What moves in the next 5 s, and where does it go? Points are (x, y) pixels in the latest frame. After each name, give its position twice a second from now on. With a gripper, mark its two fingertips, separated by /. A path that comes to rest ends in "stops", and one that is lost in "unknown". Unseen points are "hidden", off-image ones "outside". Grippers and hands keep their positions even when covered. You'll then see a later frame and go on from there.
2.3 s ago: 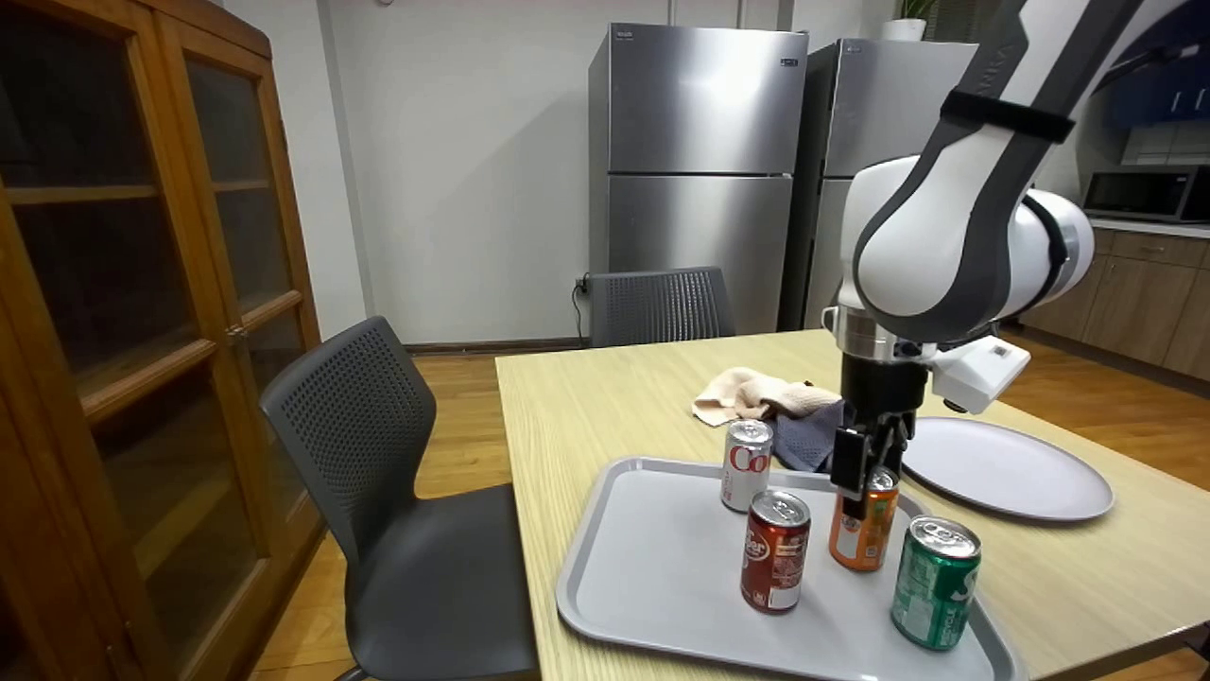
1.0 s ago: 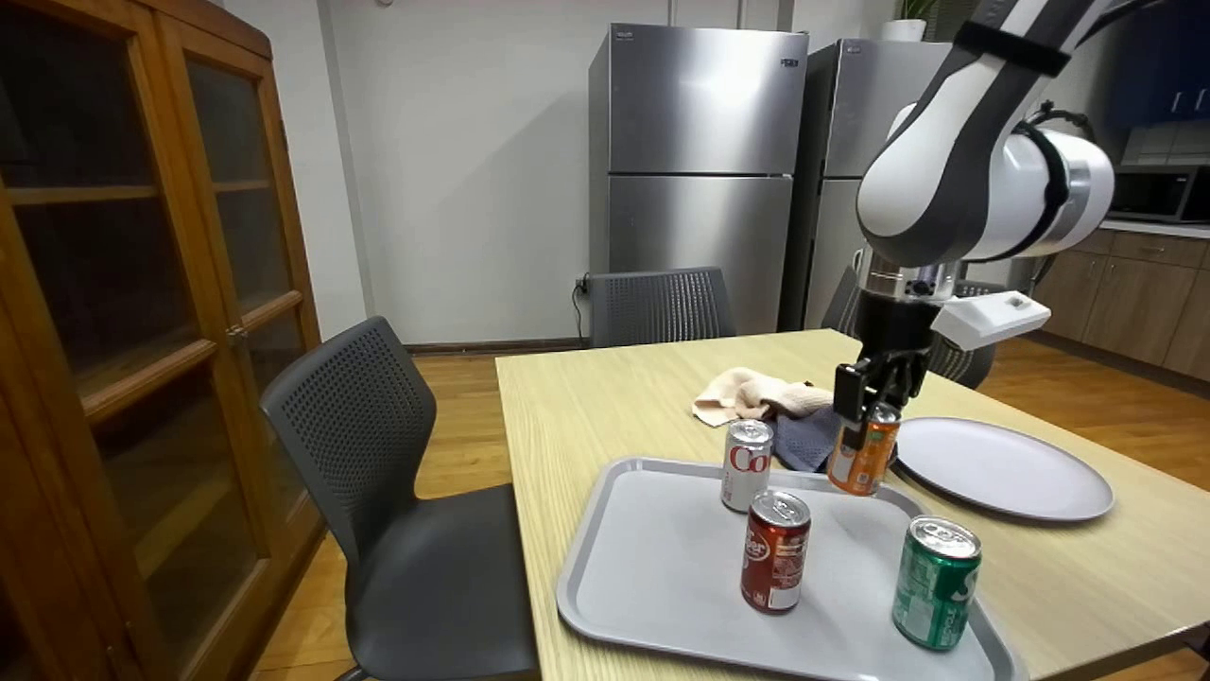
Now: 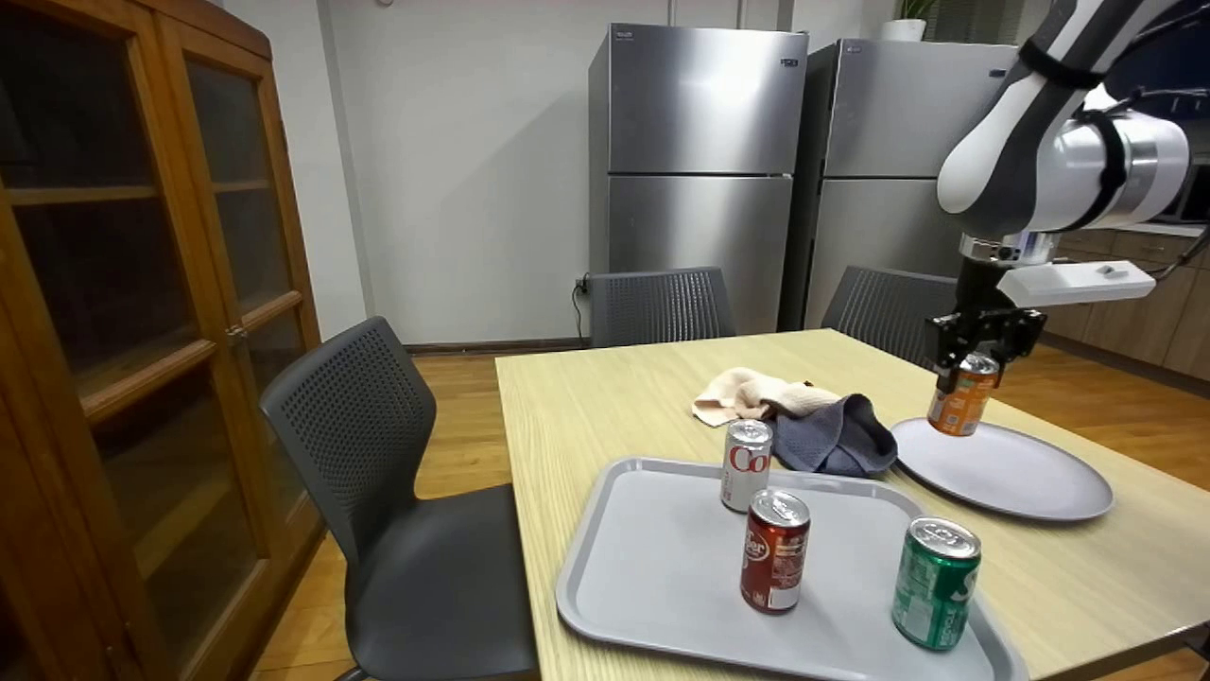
orange soda can: (962, 395) (1004, 403) (1042, 420) (1057, 441) (1053, 449) stops
gripper: (986, 385)/(947, 391) (1031, 393)/(986, 396) (1071, 412)/(1021, 414) (1087, 435)/(1035, 434) (1084, 441)/(1032, 440) (1096, 428)/(1018, 426) (1118, 376)/(1038, 380) (1077, 351)/(1003, 358) (1003, 358)/(938, 367) (937, 361)/(881, 372) (870, 366)/(822, 377)

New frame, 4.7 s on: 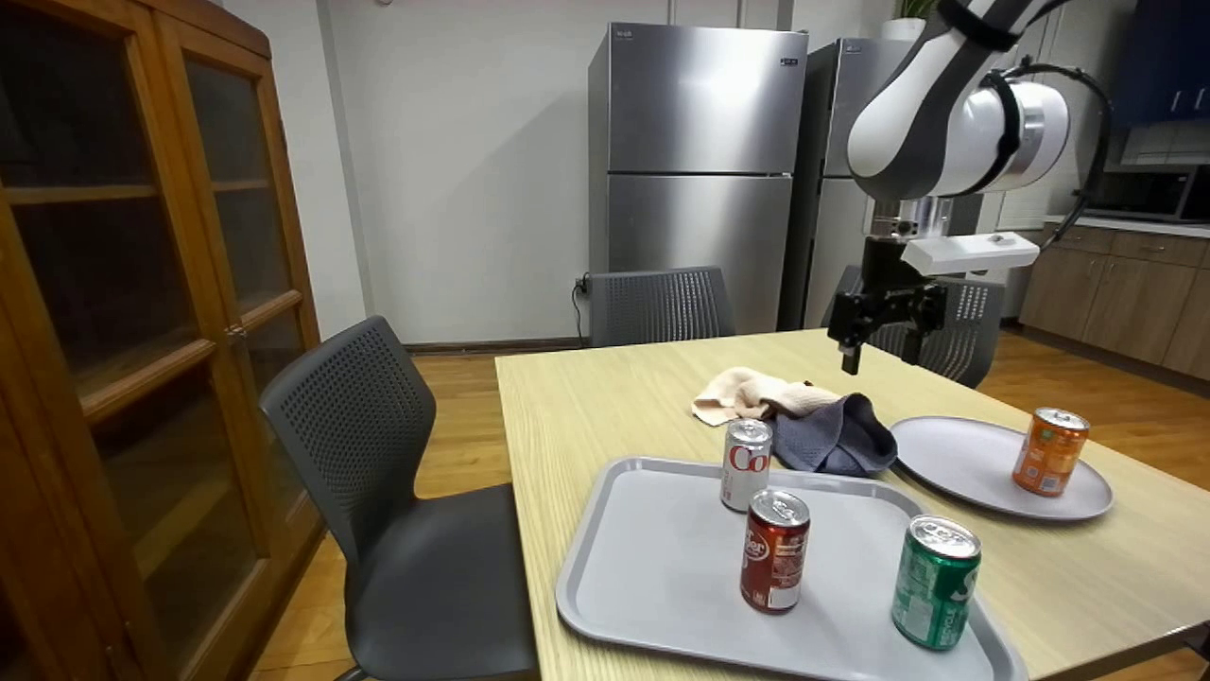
gripper: (906, 363)/(854, 374) (840, 368)/(795, 380) (800, 372)/(760, 386) (798, 373)/(759, 388) (790, 383)/(752, 399) (770, 401)/(734, 420) (762, 414)/(730, 436) (767, 431)/(737, 456) (770, 441)/(741, 467) (764, 451)/(745, 469) (763, 447)/(743, 465)

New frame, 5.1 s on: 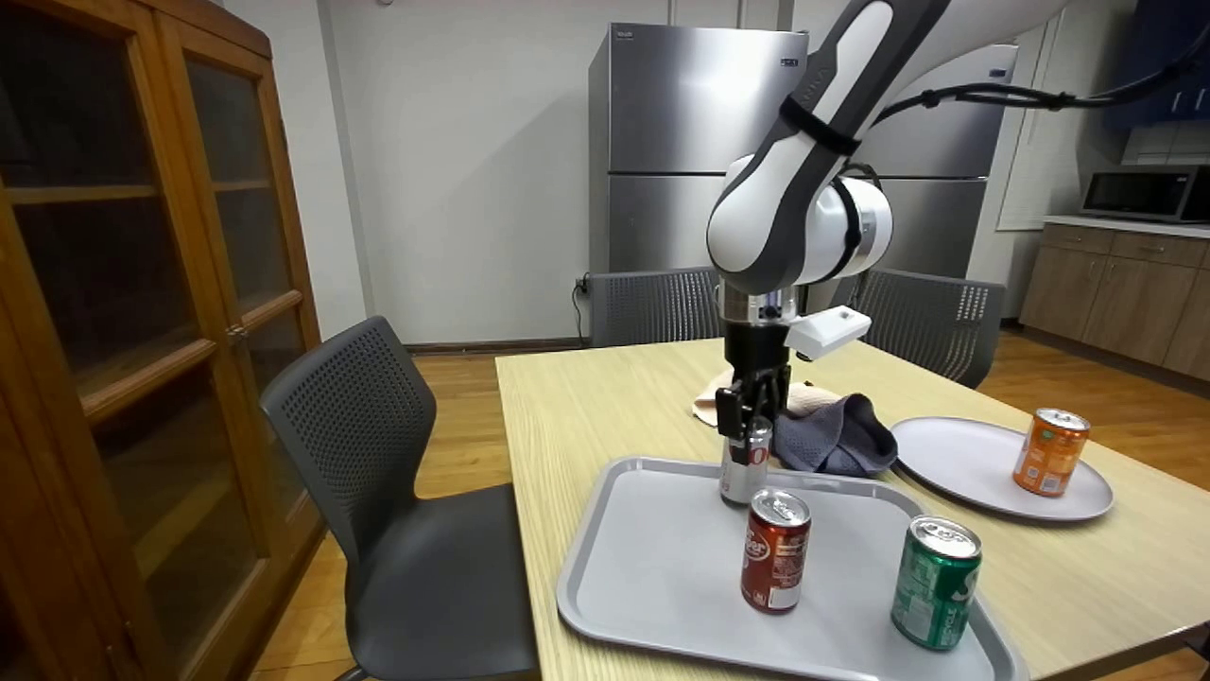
silver Diet Coke can: (745, 460) (781, 431) (817, 403) (855, 377) (916, 382) (955, 398) (964, 408) (978, 400) (1000, 411) (1007, 415) (1019, 422)
gripper: (763, 445)/(743, 463) (776, 419)/(755, 434) (816, 385)/(793, 398) (875, 369)/(847, 379) (941, 374)/(907, 381) (983, 394)/(944, 399) (989, 401)/(949, 405) (1004, 394)/(963, 398) (1027, 407)/(984, 409) (1035, 412)/(991, 413) (1050, 419)/(1004, 417)

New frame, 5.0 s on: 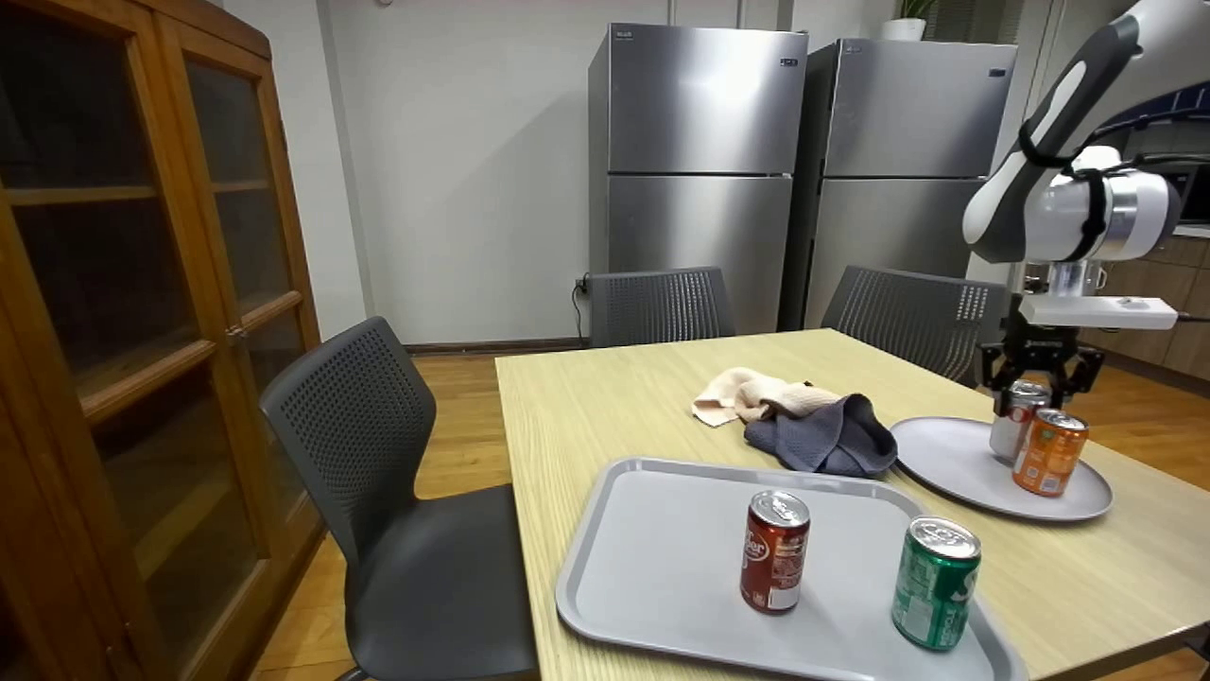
gripper: (1050, 419)/(1004, 417) (1053, 429)/(1006, 425) (1058, 413)/(988, 409) (1039, 361)/(970, 368) (1001, 327)/(936, 339) (933, 339)/(876, 353) (932, 339)/(876, 353) (932, 339)/(876, 353) (932, 339)/(876, 353) (911, 349)/(859, 362) (891, 368)/(839, 381)

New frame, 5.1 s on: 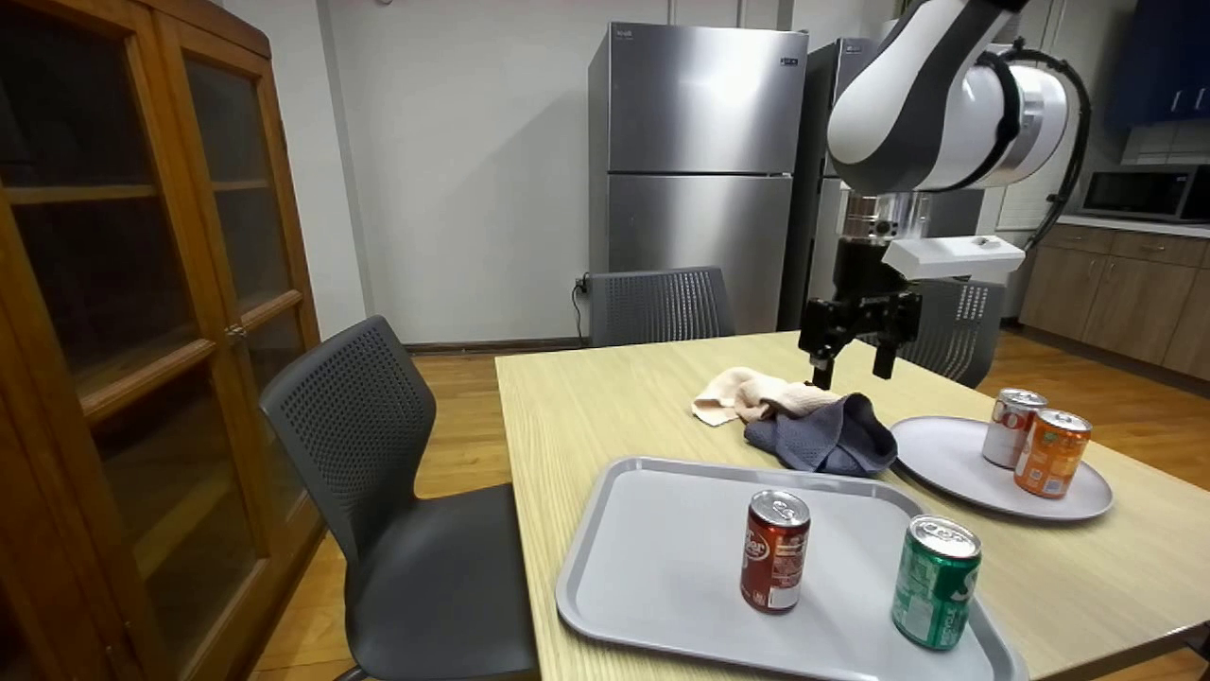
red Dr Pepper can: (775, 550) (775, 550) (775, 550) (775, 550) (775, 550) (775, 550) (775, 550) (777, 549) (796, 511) (819, 464) (845, 422)
gripper: (879, 376)/(826, 388) (836, 400)/(784, 415) (823, 425)/(775, 448) (824, 453)/(779, 481) (821, 478)/(779, 510) (815, 494)/(774, 528) (811, 502)/(773, 540) (803, 508)/(771, 544) (797, 515)/(774, 543) (813, 468)/(787, 489) (870, 396)/(839, 409)

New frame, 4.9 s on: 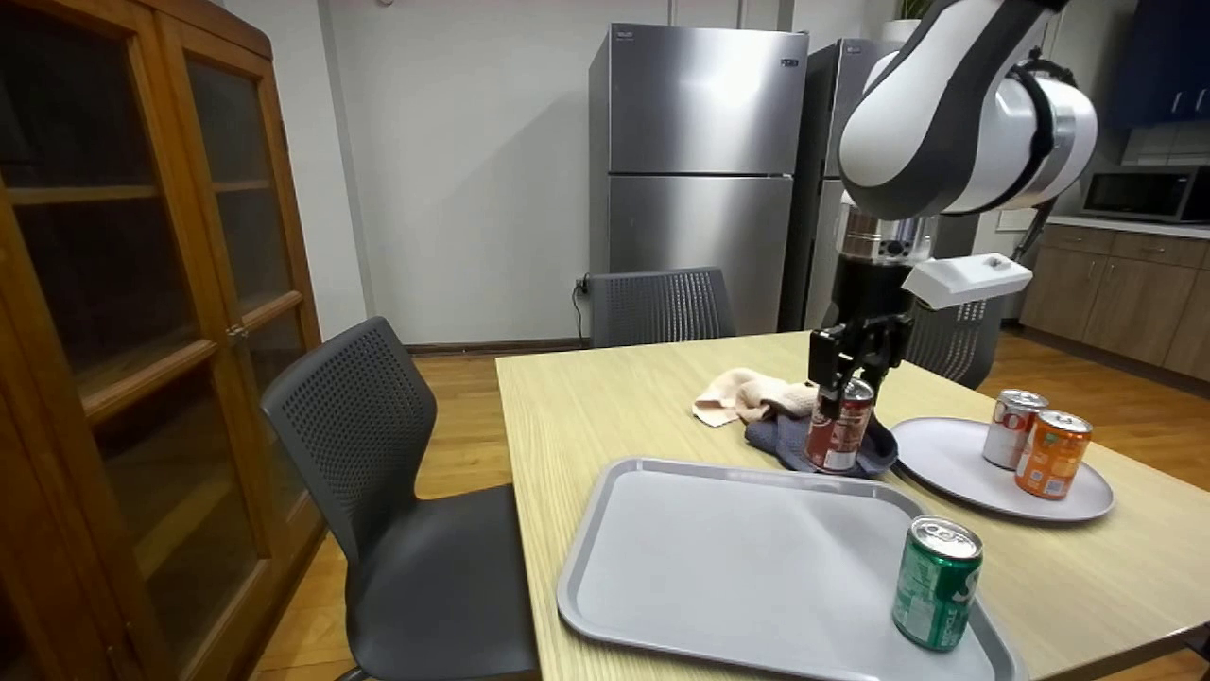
red Dr Pepper can: (839, 424) (878, 411) (916, 398) (943, 394) (940, 405) (931, 414) stops
gripper: (862, 402)/(832, 415) (921, 372)/(885, 381) (964, 373)/(924, 378) (968, 380)/(928, 384) (965, 394)/(926, 397) (956, 401)/(917, 404) (959, 401)/(919, 402) (964, 396)/(911, 398) (969, 361)/(911, 365) (972, 315)/(918, 325) (949, 323)/(900, 336)

